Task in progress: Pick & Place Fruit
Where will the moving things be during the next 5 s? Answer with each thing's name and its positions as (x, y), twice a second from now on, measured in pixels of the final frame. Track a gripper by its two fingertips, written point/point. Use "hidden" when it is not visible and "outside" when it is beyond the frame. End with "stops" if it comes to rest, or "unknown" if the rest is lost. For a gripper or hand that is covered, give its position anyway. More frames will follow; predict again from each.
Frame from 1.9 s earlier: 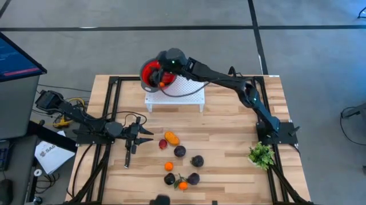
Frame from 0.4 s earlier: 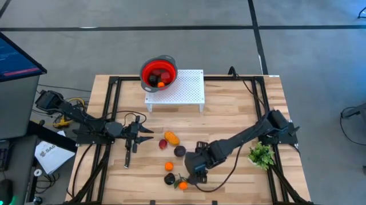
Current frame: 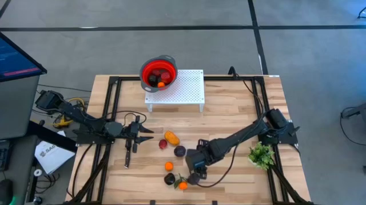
dark mangosteen with green cap: hidden hidden hidden (186, 148) (176, 151) (174, 154) (174, 155) (173, 153) (172, 149) stops
robot's left gripper: (154, 133)/(154, 137) (154, 133)/(154, 137) (154, 133)/(154, 137) (154, 139)/(152, 144) (172, 144)/(166, 159) (177, 144)/(172, 160) (178, 144)/(172, 160) (175, 141)/(171, 157) (175, 141)/(169, 159) (175, 143)/(169, 159) (176, 146)/(171, 159)
robot's right gripper: (196, 167)/(197, 156) (196, 167)/(197, 156) (197, 162)/(198, 154) (187, 152)/(186, 143) (176, 156)/(172, 146) (176, 157)/(171, 148) (175, 158)/(171, 148) (175, 156)/(170, 146) stops

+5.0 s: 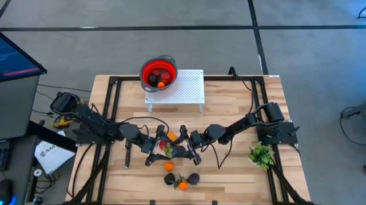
dark mangosteen with green cap: (172, 150) (172, 151) (172, 151) (171, 153) (173, 144) (161, 92) (153, 65) (155, 67) (155, 67) (158, 67) (161, 67)
robot's left gripper: (176, 146)/(171, 159) (175, 147)/(171, 159) (175, 149)/(171, 159) (175, 150)/(170, 160) (176, 143)/(173, 154) (163, 87)/(168, 97) (152, 61)/(158, 67) (152, 63)/(159, 68) stops
robot's right gripper: (173, 154)/(169, 145) (173, 154)/(169, 145) (173, 156)/(169, 144) (174, 157)/(172, 145) (187, 146)/(191, 134) (190, 136)/(198, 126) (184, 134)/(192, 123) (184, 134)/(192, 123) (184, 134)/(192, 123) (184, 134)/(192, 123) (181, 140)/(187, 129)

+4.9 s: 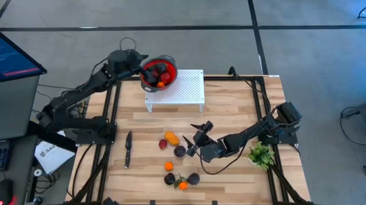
round purple passion fruit: (180, 151) (180, 151) (178, 152) (176, 142) (175, 133) (174, 125) (174, 125) (173, 125) (162, 110) (155, 84) (152, 68)
robot's left gripper: (150, 57)/(157, 65) (159, 107)/(156, 119) (159, 134)/(155, 145) (162, 136)/(160, 146) (167, 123)/(164, 138) (175, 115)/(178, 130) (176, 118)/(179, 129) (176, 119)/(178, 130) (168, 112)/(172, 124) (152, 66)/(159, 74) (150, 63)/(158, 70)
robot's right gripper: (183, 136)/(190, 125) (179, 155)/(180, 143) (177, 157)/(178, 145) (177, 153)/(178, 144) (173, 132)/(176, 123) (172, 129)/(175, 120) (172, 129)/(175, 120) (175, 131)/(180, 119) (182, 133)/(189, 123) (180, 131)/(187, 120) (179, 130)/(186, 120)

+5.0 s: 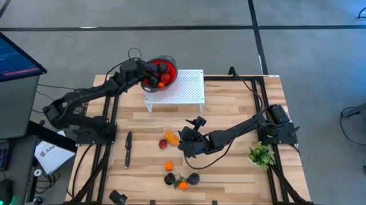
oblong orange papaya: (172, 138) (172, 138) (172, 138) (172, 138) (172, 138) (171, 134) (168, 133) (165, 133) (164, 134) (166, 135) (168, 124)
robot's left gripper: (150, 63)/(158, 70) (151, 64)/(159, 71) (146, 58)/(156, 68) (159, 110)/(156, 124) (161, 133)/(158, 145) (162, 131)/(161, 143) (161, 129)/(161, 141) (162, 127)/(162, 139) (164, 128)/(163, 139) (164, 130)/(163, 138) (165, 122)/(165, 131)
robot's right gripper: (179, 130)/(186, 120) (179, 130)/(186, 120) (179, 130)/(186, 120) (177, 142)/(182, 131) (173, 144)/(176, 132) (173, 142)/(175, 131) (171, 139)/(173, 132) (171, 139)/(171, 135) (171, 139)/(171, 135) (175, 139)/(176, 133) (181, 141)/(183, 134)

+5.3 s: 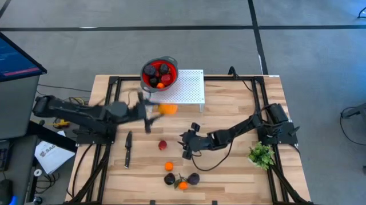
oblong orange papaya: (168, 108) (164, 69) (166, 73) stops
small red fruit: (162, 145) (162, 145) (162, 145) (162, 145) (162, 145) (162, 145) (162, 145) (164, 144) (164, 141) (157, 102) (154, 78)
robot's left gripper: (163, 102)/(165, 112) (157, 68)/(163, 74) (160, 70)/(166, 77) (158, 68)/(166, 77) (160, 92)/(161, 105) (156, 141)/(150, 152) (165, 142)/(158, 151) (167, 142)/(161, 150) (167, 137)/(163, 146) (157, 91)/(158, 100) (155, 74)/(159, 80)
robot's right gripper: (178, 141)/(180, 136) (175, 137)/(176, 132) (175, 137)/(176, 132) (175, 137)/(176, 132) (174, 137)/(176, 132) (169, 138)/(170, 133) stops

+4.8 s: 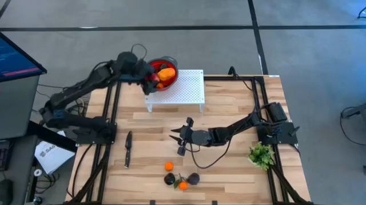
dark purple fig: (193, 179) (193, 179) (193, 179) (193, 179) (193, 179) (195, 178) hidden (181, 137) (176, 126) (176, 136) (174, 135)
robot's left gripper: (155, 75)/(159, 83) (153, 75)/(157, 81) (151, 72)/(156, 80) (154, 92)/(154, 104) (162, 134)/(156, 145) (166, 141)/(162, 150) (167, 141)/(163, 150) (169, 136)/(165, 147) (173, 127)/(170, 143) (168, 124)/(167, 139) (173, 124)/(172, 139)
robot's right gripper: (170, 135)/(171, 131) (170, 138)/(171, 133) (170, 137)/(171, 133) (166, 136)/(168, 132) (187, 168)/(188, 158) (191, 182)/(195, 168) (198, 174)/(201, 166) (177, 139)/(179, 131) (171, 131)/(173, 123) (171, 139)/(173, 130) (167, 138)/(169, 129)

